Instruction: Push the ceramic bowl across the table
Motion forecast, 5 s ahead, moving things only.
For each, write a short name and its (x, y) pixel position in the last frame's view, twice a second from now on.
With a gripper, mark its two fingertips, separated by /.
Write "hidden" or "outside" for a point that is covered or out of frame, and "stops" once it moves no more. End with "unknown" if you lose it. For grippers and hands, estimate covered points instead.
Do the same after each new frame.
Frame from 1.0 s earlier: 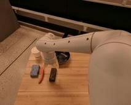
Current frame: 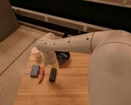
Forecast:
dark ceramic bowl: (61, 56) (61, 56) (61, 56) (61, 56) (60, 56) (60, 56) (60, 56) (60, 56) (60, 56) (60, 55) (61, 52)
dark rectangular block: (53, 75) (53, 75) (53, 75) (53, 75) (54, 73) (52, 70) (50, 71) (50, 71) (49, 73) (48, 76) (48, 76)
robot's right gripper: (46, 69)/(58, 68) (45, 69)/(58, 68) (45, 69)/(58, 68) (45, 71)/(57, 69) (44, 75)/(55, 72) (47, 66)/(58, 64) (53, 69)/(64, 67) (57, 70)/(68, 69) (58, 66)/(69, 64) (57, 63)/(68, 61) (59, 61)/(69, 59)

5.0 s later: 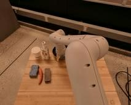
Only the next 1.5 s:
dark ceramic bowl: (61, 52) (63, 50) hidden hidden
robot's right gripper: (59, 61)/(69, 59) (62, 56)/(72, 54) (62, 55)/(73, 53) (60, 60)/(70, 59)

